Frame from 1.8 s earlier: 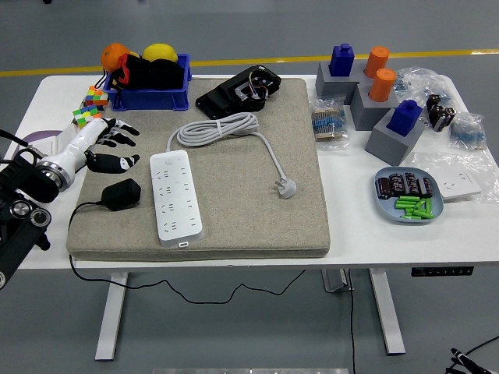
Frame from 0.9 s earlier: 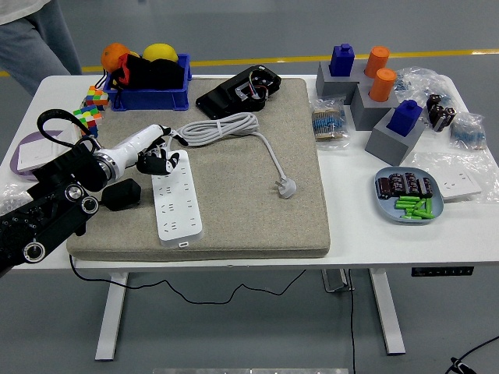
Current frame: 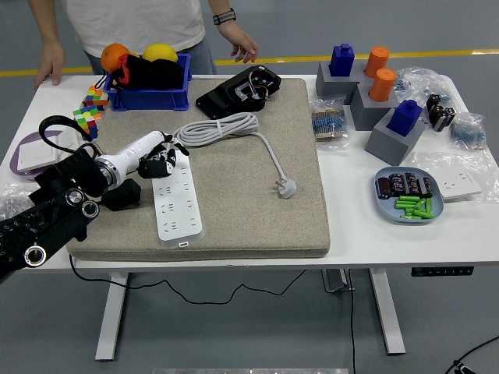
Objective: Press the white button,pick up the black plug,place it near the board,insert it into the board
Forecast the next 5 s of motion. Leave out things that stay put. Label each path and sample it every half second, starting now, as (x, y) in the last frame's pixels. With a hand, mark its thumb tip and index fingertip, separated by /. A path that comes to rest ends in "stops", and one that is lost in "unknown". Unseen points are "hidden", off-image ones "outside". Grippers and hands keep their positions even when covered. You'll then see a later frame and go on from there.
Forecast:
left robot hand: (172, 150)/(188, 154) (171, 153)/(186, 158) (161, 149)/(174, 156) (156, 150)/(169, 157) (158, 153)/(170, 161) (156, 153)/(168, 161) (158, 153)/(169, 163) (163, 144)/(175, 150) (149, 118)/(165, 123) (130, 143)/(134, 125) (122, 177)/(120, 151)
right robot hand: (450, 372)/(454, 362) (450, 372)/(454, 362) (450, 372)/(455, 359) (455, 371)/(458, 358) (459, 366)/(460, 357) (460, 364)/(461, 355) (457, 360)/(461, 353) (460, 362)/(461, 353) (461, 362)/(462, 353) (457, 367)/(462, 350) (457, 369)/(462, 351)
human hand on the left: (56, 83)/(36, 89) (83, 76)/(76, 72) (98, 76)/(88, 76) (104, 76)/(93, 78) (104, 76)/(93, 78) (104, 76)/(93, 78) (105, 76)/(93, 78) (104, 76)/(92, 78) (104, 73)/(93, 78) (82, 62)/(57, 65) (105, 36)/(85, 46)
human hand on the right: (232, 55)/(245, 62) (264, 72)/(287, 77) (265, 74)/(287, 78) (265, 75)/(287, 79) (265, 75)/(287, 79) (265, 75)/(287, 79) (266, 75)/(288, 79) (265, 75)/(287, 79) (264, 73)/(288, 78) (231, 66)/(242, 72) (173, 132)/(208, 147)

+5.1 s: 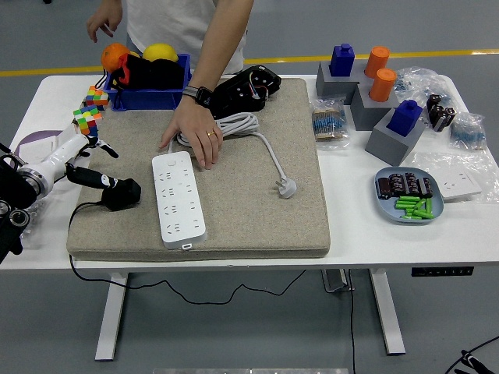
black plug adapter: (122, 195) (122, 196) (121, 196) (121, 196) (122, 196) (122, 196) (123, 195) (125, 193) (135, 179) (147, 175) (154, 181)
left robot hand: (121, 184)/(118, 157) (119, 193)/(115, 171) (117, 196)/(114, 178) (116, 197)/(116, 179) (120, 204)/(120, 184) (122, 202)/(124, 182) (124, 199)/(128, 180) (125, 198)/(129, 179) (135, 186)/(140, 165) (147, 184)/(154, 161) (154, 189)/(161, 167)
human hand on the left: (112, 30)/(94, 41) (119, 33)/(102, 44) (124, 34)/(108, 46) (126, 34)/(112, 45) (126, 34)/(116, 45) (126, 35)/(119, 46) (126, 37)/(120, 46) (127, 38)/(121, 47) (127, 39)/(121, 47) (126, 39)/(120, 46) (123, 41)/(114, 46)
human hand on the right: (161, 149)/(202, 166) (163, 150)/(197, 169) (164, 151)/(193, 171) stops

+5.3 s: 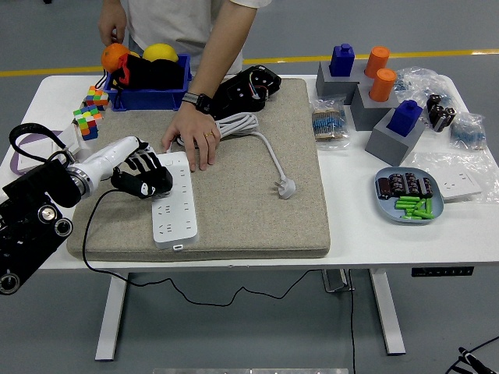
left robot hand: (154, 190)/(161, 168) (152, 191)/(159, 170) (150, 192)/(153, 171) (147, 193)/(149, 173) (148, 193)/(150, 173) (144, 189)/(148, 170) (143, 180)/(146, 159) (146, 193)/(156, 170) (150, 199)/(158, 163) (152, 196)/(161, 157) (154, 191)/(164, 152)

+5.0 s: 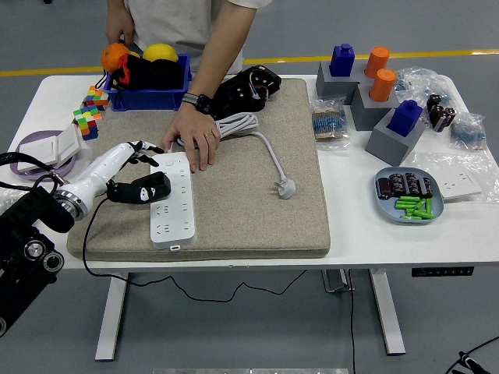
left robot hand: (154, 191)/(164, 152) (165, 199)/(174, 170) (166, 190)/(176, 161) (146, 161)/(151, 132) (122, 134)/(119, 109) (117, 125)/(113, 99) (108, 119)/(103, 92) (106, 119)/(100, 91) (92, 128)/(86, 97) (83, 137)/(74, 110) (75, 148)/(61, 123)
right robot hand: (454, 371)/(460, 353) (453, 370)/(459, 351) (453, 370)/(460, 351) (453, 368)/(460, 350) (452, 364)/(459, 345) (451, 357)/(459, 339) (451, 353)/(458, 335) (451, 355)/(458, 337) (450, 357)/(458, 339) (452, 362)/(460, 345) (452, 364)/(460, 347)
human hand on the right: (165, 151)/(193, 171) (165, 151)/(194, 171) (165, 151)/(194, 171) (165, 151)/(194, 171) (170, 127)/(200, 144) (145, 59)/(168, 66) (94, 9)/(105, 9) outside outside outside outside

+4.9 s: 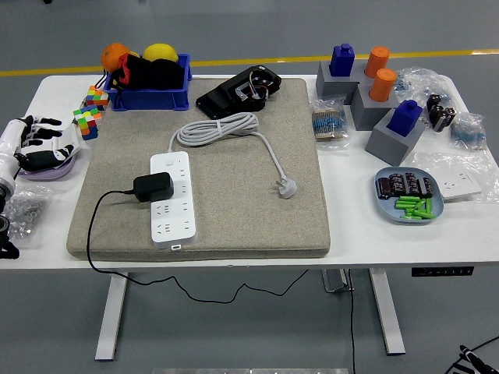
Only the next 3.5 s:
left robot hand: (73, 146)/(62, 123) (84, 152)/(61, 122) (85, 127)/(63, 119) (75, 116)/(66, 107) (77, 134)/(78, 121) (81, 141)/(77, 124) (79, 142)/(74, 127) (78, 143)/(73, 129)
right robot hand: (452, 363)/(461, 347) (451, 366)/(458, 348) (449, 372)/(455, 355) (449, 372)/(454, 355) (450, 372)/(457, 356) (449, 372)/(455, 357) stops

